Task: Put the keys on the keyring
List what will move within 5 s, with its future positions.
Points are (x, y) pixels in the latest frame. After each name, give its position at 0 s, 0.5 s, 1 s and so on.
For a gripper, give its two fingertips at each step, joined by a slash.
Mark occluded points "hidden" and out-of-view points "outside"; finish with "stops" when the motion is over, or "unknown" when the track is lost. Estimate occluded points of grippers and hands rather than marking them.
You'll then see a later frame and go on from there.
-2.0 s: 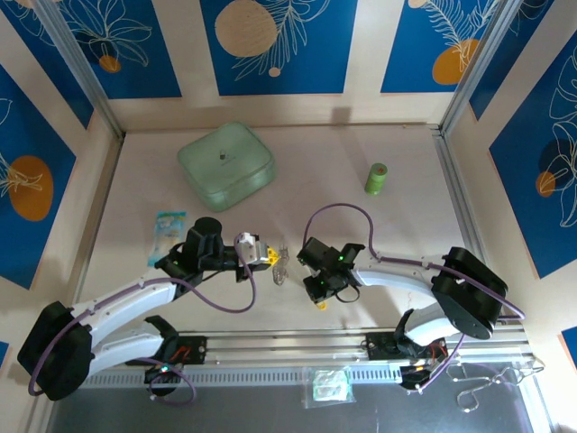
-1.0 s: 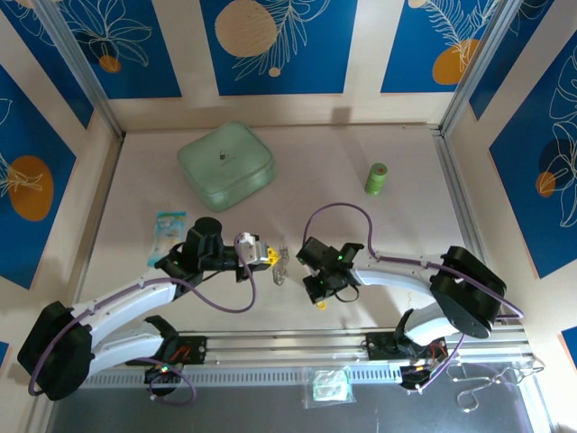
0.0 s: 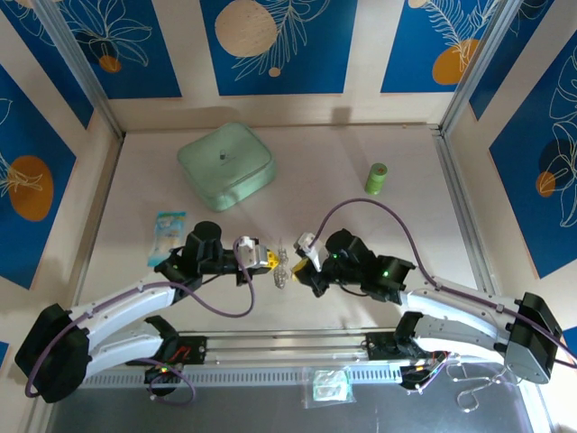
key with yellow tag: (294, 275) (287, 277) (285, 273) (284, 270) (284, 269) (285, 268) (284, 269) (285, 267) (287, 265) (289, 266) (290, 269)
robot's right gripper: (295, 270)/(295, 270) (288, 272)/(289, 271) (286, 267)/(286, 267) (286, 264)/(286, 264) (286, 262)/(286, 262) (287, 260)/(287, 260) (284, 265)/(287, 261) (293, 265)/(299, 249) (287, 258)/(290, 246) (285, 260)/(287, 252) (286, 264)/(288, 256)

